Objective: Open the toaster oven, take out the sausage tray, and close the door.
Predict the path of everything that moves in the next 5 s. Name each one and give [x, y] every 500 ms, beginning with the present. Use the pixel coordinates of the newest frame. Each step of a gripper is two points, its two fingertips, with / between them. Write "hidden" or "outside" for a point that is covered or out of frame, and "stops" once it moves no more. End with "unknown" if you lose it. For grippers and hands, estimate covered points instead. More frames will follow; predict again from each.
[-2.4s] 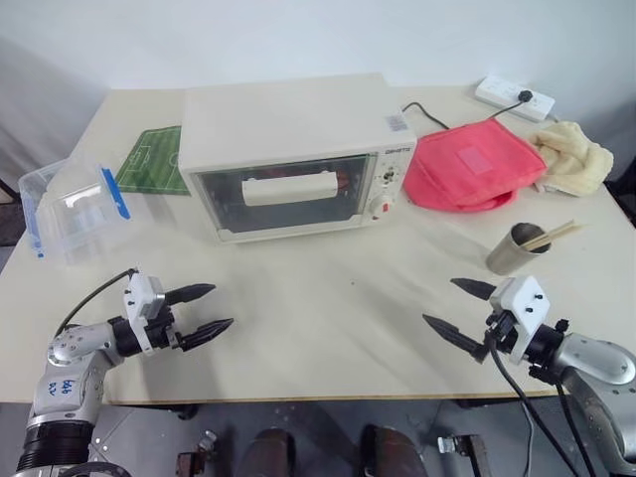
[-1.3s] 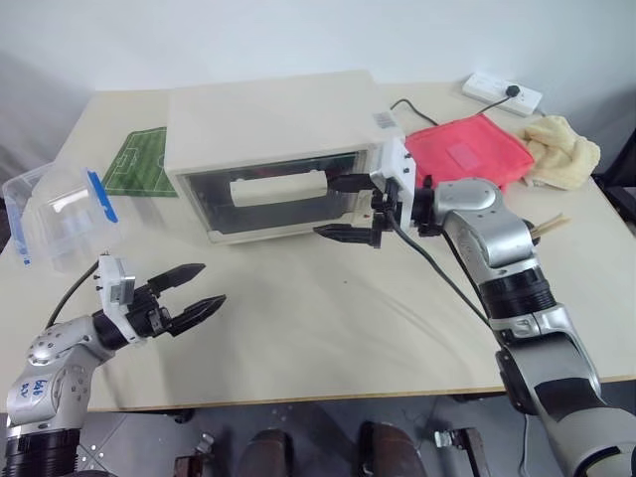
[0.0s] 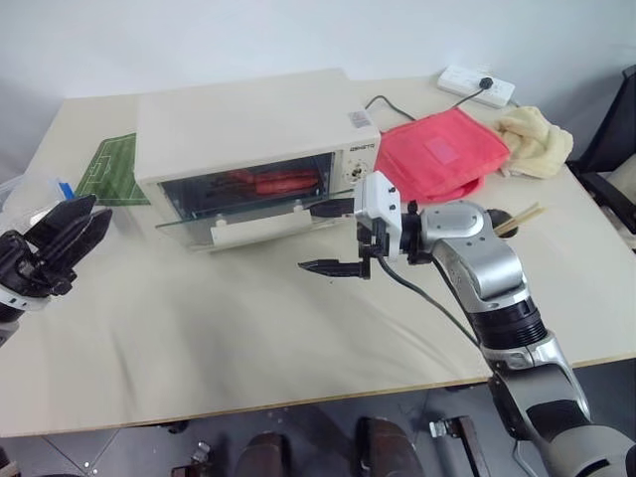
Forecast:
glass oven door with white handle: [263, 222] [264, 236] [265, 251] [270, 251] [274, 246] [276, 249] [276, 254] [282, 275] [280, 277] [272, 279] [269, 278]
left gripper: [96, 196]/[112, 211] [140, 213]/[147, 220] [185, 231]/[187, 235] [204, 234]/[205, 238] [217, 234]/[219, 238] [223, 238]/[225, 242] [227, 243]/[229, 247] [230, 271]/[231, 275] [210, 266]/[216, 273] [172, 255]/[186, 267] [170, 251]/[194, 268]
right gripper: [306, 209]/[298, 264] [307, 232]/[296, 288] [310, 259]/[295, 314] [314, 258]/[299, 313] [319, 253]/[306, 307] [352, 265]/[346, 316] [393, 281]/[393, 329] [352, 215]/[342, 268] [301, 198]/[293, 240] [275, 192]/[277, 218] [269, 195]/[271, 211]

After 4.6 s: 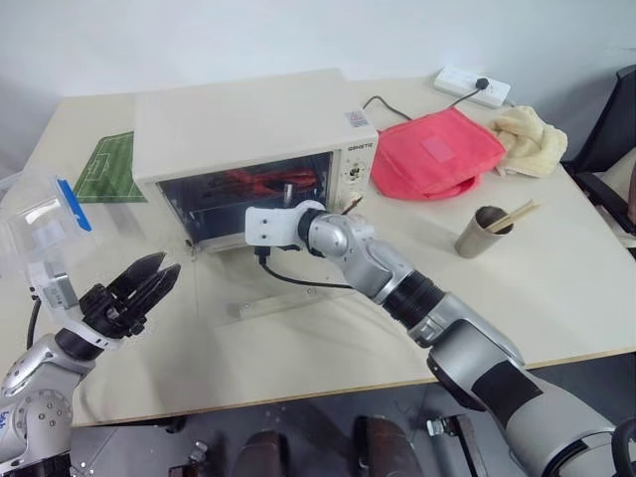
metal baking tray: [248, 181] [247, 181] [249, 180] [245, 179] [244, 182] [245, 199] [250, 211] [258, 225] [264, 244] [258, 252] [252, 260]
red sausage: [233, 174] [232, 174] [234, 173] [227, 172] [227, 174] [225, 185] [228, 196] [234, 210] [241, 231] [233, 246] [224, 262]
red sausage: [283, 175] [282, 175] [284, 173] [279, 172] [279, 175] [283, 190] [289, 203] [297, 216] [306, 233] [303, 234] [299, 236]
red sausage: [284, 184] [283, 184] [285, 182] [281, 181] [281, 185] [284, 200] [290, 214] [298, 228] [307, 243] [306, 246] [304, 249]
left gripper: [165, 253]/[180, 265] [171, 250]/[198, 268] [177, 247]/[205, 266] [179, 249]/[207, 267] [181, 251]/[207, 269] [178, 247]/[201, 264] [159, 245]/[180, 261] [152, 246]/[168, 256] [167, 251]/[179, 259] [180, 259]/[187, 268] [192, 267]/[194, 276]
right gripper: [270, 191]/[273, 214] [268, 196]/[270, 211] [268, 193]/[270, 205] [267, 190]/[269, 197] [267, 194]/[268, 200] [269, 209]/[269, 214] [273, 222]/[273, 227] [281, 238]/[281, 243] [290, 254]/[290, 259] [289, 259]/[289, 264] [289, 264]/[289, 269]

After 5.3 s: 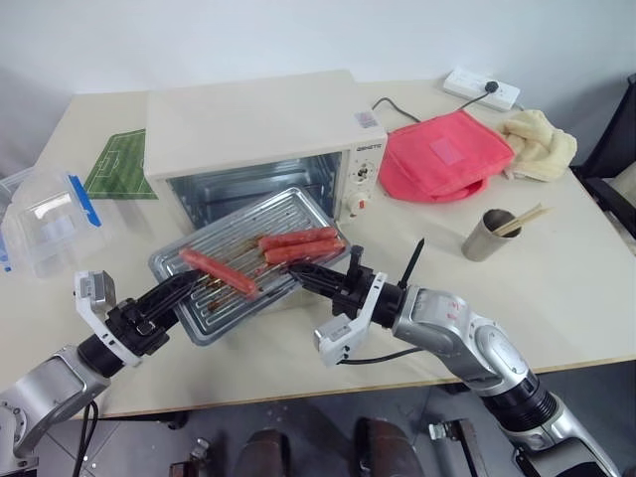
metal baking tray: [248, 264] [256, 272] [257, 282] [265, 290] [264, 296] [245, 296] [208, 305] [177, 326] [153, 341] [111, 355] [87, 357]
red sausage: [219, 271] [227, 283] [239, 282] [246, 297] [240, 310] [225, 309] [192, 322] [165, 335] [145, 348] [102, 365] [77, 370]
red sausage: [297, 237] [300, 247] [300, 257] [308, 264] [305, 272] [285, 267] [252, 275] [222, 292] [197, 302] [151, 312] [122, 311]
red sausage: [303, 250] [306, 258] [306, 268] [312, 275] [308, 284] [290, 281] [257, 286] [228, 300] [204, 310] [160, 320] [132, 320]
left gripper: [200, 271]/[199, 281] [210, 283]/[210, 290] [214, 295]/[214, 301] [224, 303]/[224, 309] [223, 309]/[223, 315] [206, 310]/[206, 316] [173, 329]/[175, 334] [141, 355]/[144, 359] [119, 376]/[122, 380] [78, 398]/[82, 401] [54, 402]/[59, 405]
right gripper: [288, 266]/[288, 271] [292, 273]/[292, 278] [292, 281]/[294, 290] [286, 275]/[296, 312] [305, 267]/[312, 328] [335, 274]/[343, 339] [369, 277]/[370, 299] [359, 275]/[359, 284] [352, 275]/[352, 278] [350, 277]/[350, 280] [348, 299]/[348, 303]

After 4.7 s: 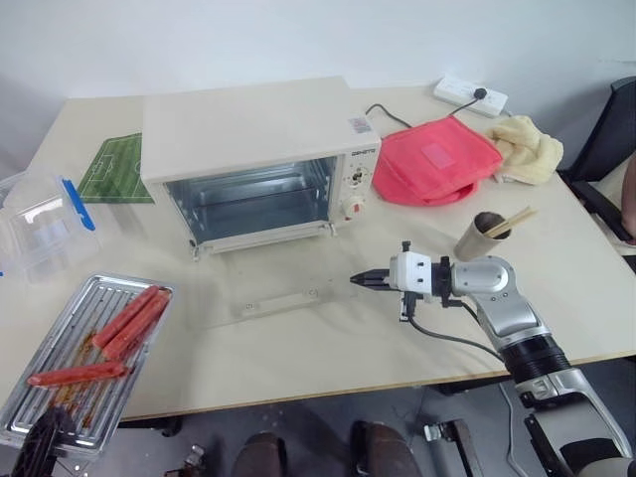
glass oven door with white handle: [273, 278] [269, 279] [268, 272] [262, 238] [257, 204] [287, 196] [294, 191] [265, 196] [260, 197] stops
metal baking tray: [88, 361] [87, 356] [94, 357] [117, 353] [174, 342] [241, 331] [248, 324] [226, 324] [218, 336] [238, 318] [278, 302]
red sausage: [78, 374] [78, 368] [85, 366] [107, 362] [166, 343] [248, 312] [257, 307] [236, 303] [229, 315] [250, 298] [289, 288]
red sausage: [125, 316] [122, 309] [129, 309] [149, 308] [205, 298] [288, 292] [297, 289] [275, 280] [272, 293] [297, 278] [337, 281]
red sausage: [136, 325] [132, 318] [138, 317] [158, 316] [213, 307] [293, 307] [301, 306] [281, 295] [276, 305] [299, 291] [335, 294]
left gripper: [56, 407]/[61, 410] [55, 400]/[60, 403] [63, 399]/[67, 402] [84, 394]/[88, 397] [137, 372]/[140, 376] [201, 341]/[202, 347] [209, 334]/[210, 339] [185, 340]/[187, 345] [177, 357]/[179, 362] [196, 333]/[198, 338] [233, 305]/[233, 310]
right gripper: [350, 278]/[350, 281] [347, 303]/[347, 306] [347, 279]/[347, 282] [331, 231]/[331, 234] [323, 189]/[324, 193] [353, 249]/[354, 253] [354, 257]/[354, 260] [359, 271]/[360, 275] [356, 270]/[357, 273] [356, 272]/[357, 276] [368, 278]/[369, 282]

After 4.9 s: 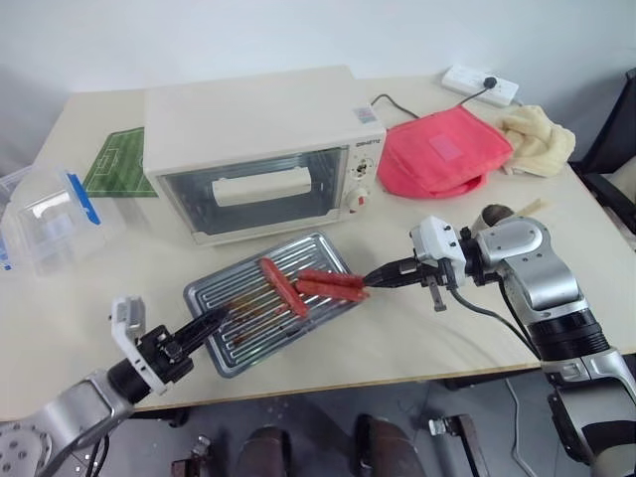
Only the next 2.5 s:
metal baking tray: [272, 303] [299, 300] [317, 309] [318, 309] [309, 311] [311, 311]
red sausage: [283, 287] [310, 290] [326, 301] [336, 301] [327, 303] [326, 304]
red sausage: [331, 278] [362, 293] [377, 312] [381, 304] [370, 306] [371, 311]
red sausage: [331, 291] [354, 304] [366, 319] [371, 315] [361, 316] [361, 319]
left gripper: [228, 308]/[229, 313] [252, 295]/[252, 300] [272, 295]/[272, 300] [278, 283]/[268, 302] [233, 275]/[231, 295] [180, 252]/[199, 278]
right gripper: [363, 279]/[364, 283] [391, 271]/[392, 275] [412, 279]/[413, 282] [425, 265]/[426, 299] [429, 257]/[429, 302] [443, 252]/[441, 297]

